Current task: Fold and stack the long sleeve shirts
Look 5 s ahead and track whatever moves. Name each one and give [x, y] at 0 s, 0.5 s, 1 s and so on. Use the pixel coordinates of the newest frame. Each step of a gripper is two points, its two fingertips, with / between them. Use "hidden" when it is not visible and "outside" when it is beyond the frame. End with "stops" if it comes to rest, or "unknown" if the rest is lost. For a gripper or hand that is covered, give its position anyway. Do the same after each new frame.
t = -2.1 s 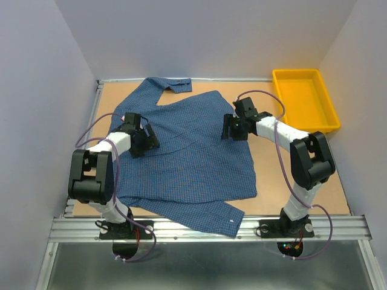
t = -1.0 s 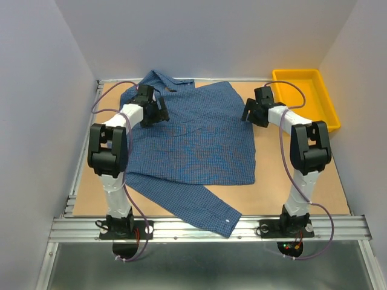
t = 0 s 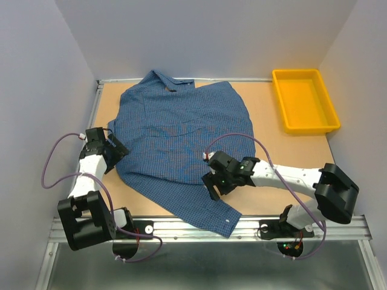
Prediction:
robot's left gripper: [113, 166]/[126, 154] [113, 169]/[125, 157] [115, 166]/[126, 156] [122, 147]/[130, 140] [122, 138]/[132, 129] [126, 171]/[136, 161] [131, 170]/[137, 164] [135, 173]/[142, 166] [142, 172]/[142, 172] [140, 172]/[140, 172] [141, 176]/[141, 176]
robot's right gripper: [213, 196]/[225, 188] [240, 165]/[254, 167] [247, 166]/[253, 167] [256, 154]/[260, 156] [255, 151]/[263, 155] [256, 155]/[267, 161] [256, 156]/[266, 163] [255, 165]/[265, 172] [258, 166]/[260, 167] [261, 169]/[261, 169] [265, 147]/[265, 147]

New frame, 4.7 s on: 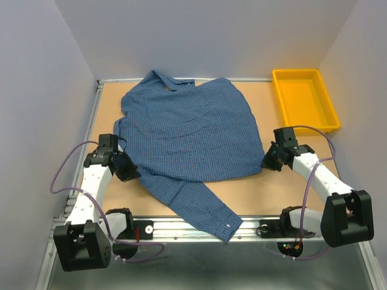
blue checked long sleeve shirt: [189, 146] [189, 144] [189, 142] [187, 139] [186, 137] [186, 137] [186, 137] [186, 137] [184, 137] stops
robot's left gripper: [140, 175]/[140, 175] [142, 178]/[142, 178] [145, 170]/[145, 170] [141, 152]/[141, 152] [139, 147]/[139, 147] [136, 149]/[138, 147] [121, 144]/[132, 133] [126, 152]/[135, 142] [120, 145]/[128, 135] [105, 136]/[118, 124] [104, 148]/[118, 135]
robot's right gripper: [263, 166]/[263, 166] [265, 144]/[265, 144] [266, 134]/[266, 134] [261, 128]/[261, 128] [251, 124]/[251, 124] [248, 119]/[258, 124] [244, 129]/[252, 134] [246, 140]/[250, 145] [253, 143]/[258, 149] [211, 168]/[219, 164] [194, 210]/[200, 201]

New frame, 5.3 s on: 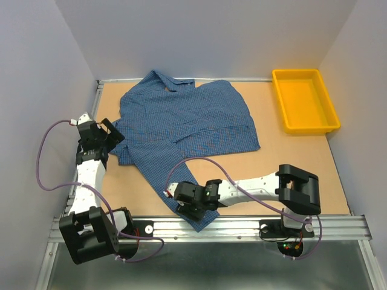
blue checked long sleeve shirt: [182, 137] [182, 135] [183, 128] [183, 122] stops
robot's left gripper: [106, 146]/[120, 134] [106, 147]/[121, 135] [106, 146]/[121, 134] [109, 145]/[123, 134] [119, 147]/[133, 136] [137, 157]/[147, 145] [137, 159]/[146, 147] [134, 162]/[143, 148] [133, 162]/[142, 149] [130, 163]/[140, 150] [130, 161]/[142, 150]
robot's right gripper: [193, 218]/[197, 208] [198, 204]/[198, 204] [189, 130]/[189, 130] [186, 88]/[186, 88] [172, 85]/[172, 85] [178, 109]/[178, 109] [185, 108]/[185, 108] [207, 120]/[207, 120] [214, 134]/[219, 127] [215, 128]/[227, 124] [215, 139]/[225, 143]

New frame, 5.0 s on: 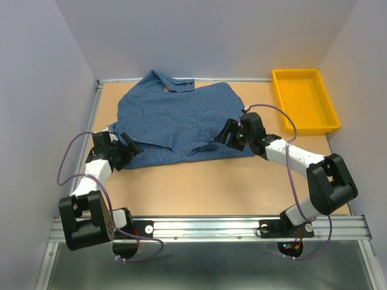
robot's right gripper: [215, 139]/[225, 143] [218, 133]/[226, 133] [209, 127]/[214, 123] [208, 133]/[212, 130] [210, 131]/[211, 131] [215, 120]/[215, 120] [224, 133]/[231, 135] [229, 132]/[236, 134] [223, 138]/[228, 142] [220, 140]/[223, 142] [224, 135]/[224, 135]

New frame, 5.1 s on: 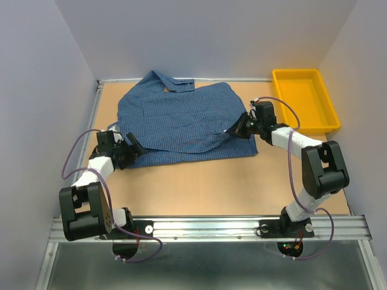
robot's left gripper: [134, 161]/[147, 151] [134, 161]/[147, 151] [143, 137]/[156, 129] [159, 139]/[170, 129] [147, 138]/[160, 129] [144, 157]/[157, 147] [143, 161]/[157, 151] stops
robot's right gripper: [225, 133]/[225, 133] [233, 138]/[241, 141] [213, 133]/[220, 135] [208, 131]/[213, 133] [231, 126]/[238, 130] [232, 138]/[236, 140] [230, 137]/[235, 139] [229, 138]/[232, 140] [228, 139]/[229, 139] [232, 127]/[232, 127] [237, 129]/[237, 129]

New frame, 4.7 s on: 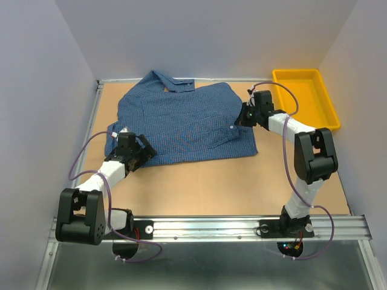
robot's left gripper: [143, 162]/[156, 152] [141, 164]/[154, 153] [142, 146]/[154, 135] [148, 147]/[155, 134] [136, 150]/[141, 137] [160, 129]/[169, 118] [161, 141]/[169, 130] [146, 138]/[154, 126] [138, 158]/[145, 144] [134, 161]/[142, 148] [154, 154]/[162, 144]
robot's right gripper: [235, 123]/[235, 123] [234, 129]/[242, 130] [217, 111]/[227, 114] [197, 132]/[205, 137] [211, 128]/[218, 132] [184, 109]/[190, 112] [180, 123]/[186, 127] [213, 113]/[219, 118] [219, 137]/[226, 143] [234, 138]/[240, 144] [183, 148]/[189, 151]

